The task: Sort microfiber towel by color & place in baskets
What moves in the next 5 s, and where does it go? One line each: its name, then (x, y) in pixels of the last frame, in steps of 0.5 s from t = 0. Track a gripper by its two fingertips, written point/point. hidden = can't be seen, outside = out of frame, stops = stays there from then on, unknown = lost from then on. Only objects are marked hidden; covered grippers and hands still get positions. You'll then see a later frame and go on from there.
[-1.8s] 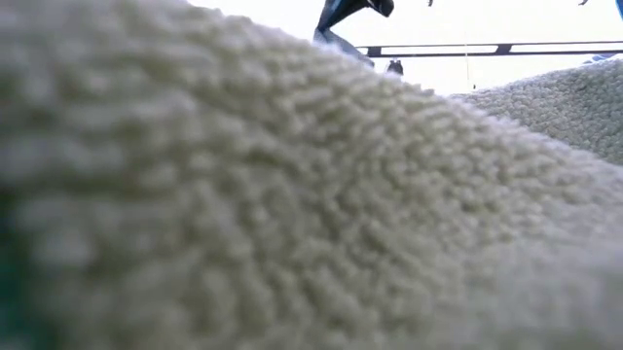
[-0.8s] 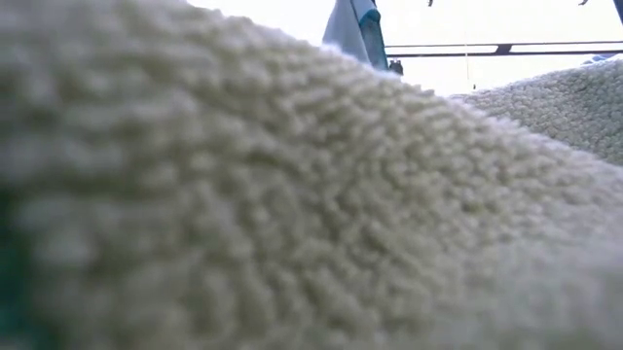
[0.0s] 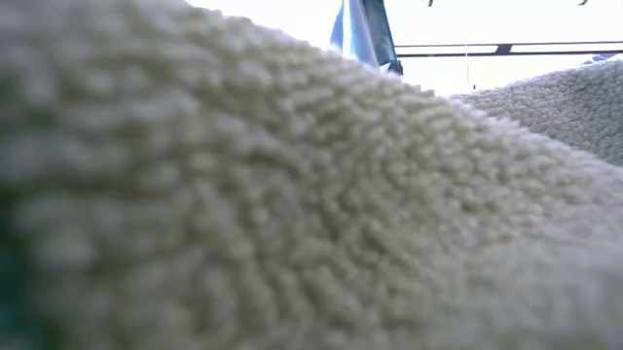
blue towel with teal trim: (363, 33) (375, 58) hidden hidden hidden hidden hidden hidden hidden hidden hidden
black robot gripper: outside outside (357, 74)/(362, 76) (356, 70)/(363, 73) (355, 64)/(364, 68) (354, 58)/(365, 62) (373, 15)/(383, 24) (461, 33)/(471, 39) (531, 75)/(546, 79) (579, 122)/(604, 126) (579, 146)/(611, 151)

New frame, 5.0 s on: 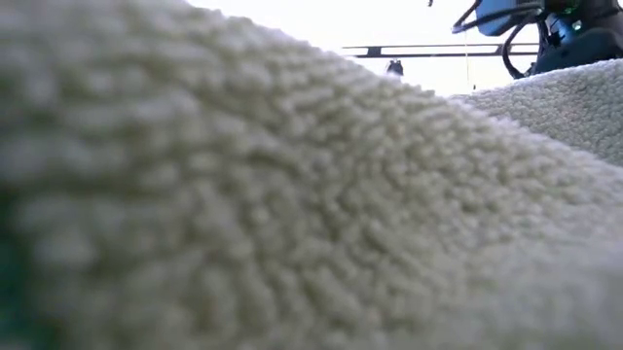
light green towel: hidden hidden hidden hidden (482, 138) (406, 80) (334, 63) (282, 52) (256, 47) hidden hidden
black robot gripper: (579, 146)/(611, 151) (589, 160)/(613, 165) (592, 163)/(598, 166) (562, 148)/(567, 151) (456, 82)/(461, 84) outside (310, 2)/(314, 5) outside outside outside outside

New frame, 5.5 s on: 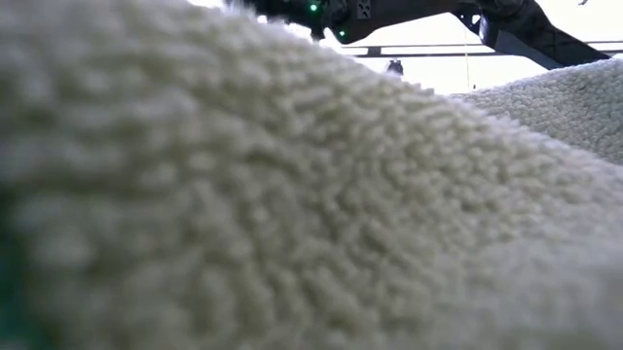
black robot gripper: (232, 29)/(236, 33) (239, 25)/(243, 29) (248, 24)/(252, 30) (259, 35)/(264, 47) (271, 47)/(277, 64) (303, 32)/(312, 59) (333, 31)/(345, 52) outside (451, 16)/(455, 18) (499, 58)/(514, 60) (517, 108)/(540, 111)

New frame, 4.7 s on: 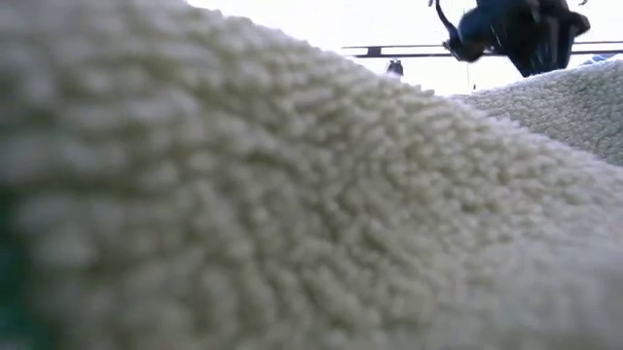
light blue towel: hidden hidden hidden hidden hidden hidden (384, 105) (348, 58) hidden hidden hidden
black robot gripper: (531, 86)/(553, 87) (508, 124)/(531, 126) (486, 162)/(510, 165) (477, 177)/(494, 180) (477, 177)/(483, 180) (435, 121)/(441, 124) (369, 50)/(374, 52) (354, 8)/(359, 10) (363, 50)/(368, 52) (368, 80)/(374, 82) (359, 62)/(370, 66)

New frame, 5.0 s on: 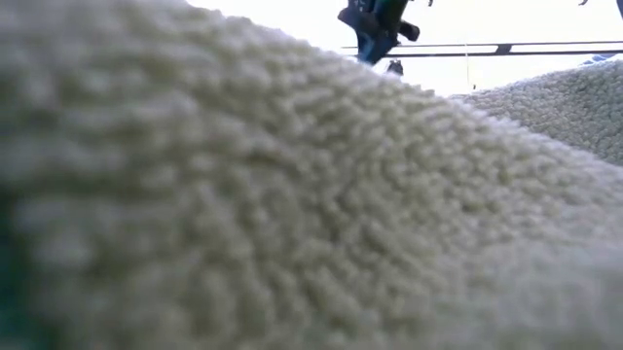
light green towel with tag: (292, 194) (292, 194) (292, 194) (292, 194) (292, 194) (292, 194) (289, 196) (286, 198) (278, 197) (245, 184) (213, 172)
black robot gripper: (359, 62)/(370, 66) (343, 12)/(350, 25) outside outside outside outside outside outside (447, 169)/(479, 174) (346, 116)/(366, 121) (244, 63)/(253, 68)

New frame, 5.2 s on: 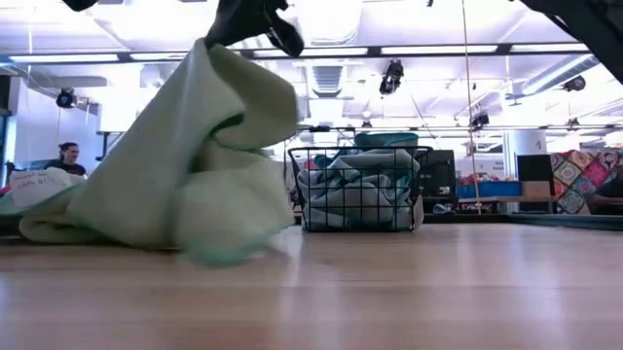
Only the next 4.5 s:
light green towel with tag: (200, 167) (181, 95) (198, 66) (200, 68) (234, 86) (215, 108) (201, 126) (204, 127) (209, 156) (212, 175)
black robot gripper: (203, 42)/(208, 47) (192, 0)/(197, 1) outside (220, 0)/(224, 0) (228, 0)/(232, 0) (219, 31)/(221, 33) (213, 57)/(215, 61) (216, 58)/(218, 62) (215, 61)/(218, 69) (208, 57)/(210, 69)

